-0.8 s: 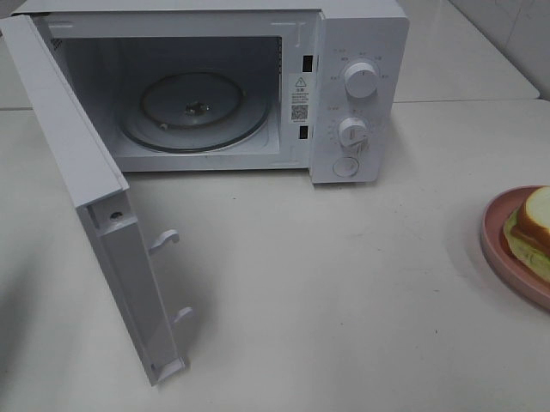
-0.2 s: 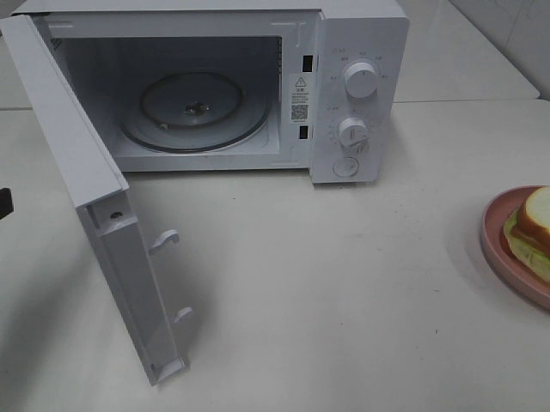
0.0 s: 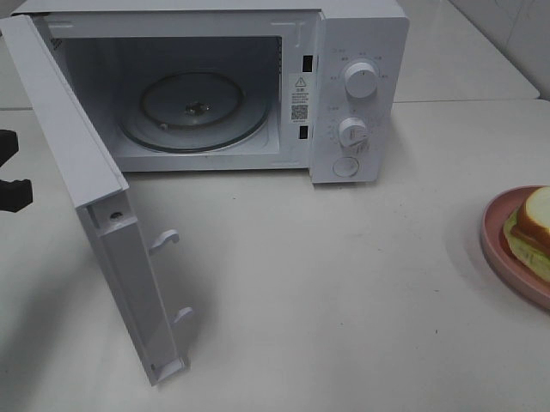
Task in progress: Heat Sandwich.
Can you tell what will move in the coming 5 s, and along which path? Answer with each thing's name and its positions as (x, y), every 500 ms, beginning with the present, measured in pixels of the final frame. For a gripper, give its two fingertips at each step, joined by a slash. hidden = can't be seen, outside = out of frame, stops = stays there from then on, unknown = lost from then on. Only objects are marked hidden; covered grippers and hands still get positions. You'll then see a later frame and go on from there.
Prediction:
white microwave door: (89, 191) (131, 167) (172, 113) (173, 111) (173, 110) (174, 105) stops
black robot gripper: (30, 192)/(15, 142) (95, 190)/(83, 142) (178, 174)/(165, 128) (245, 161)/(228, 117) (290, 132)/(266, 94) (317, 118)/(292, 84) (320, 117)/(296, 83) (283, 129)/(260, 101) (249, 152)/(229, 126) (205, 207)/(195, 169) (93, 228)/(81, 171)

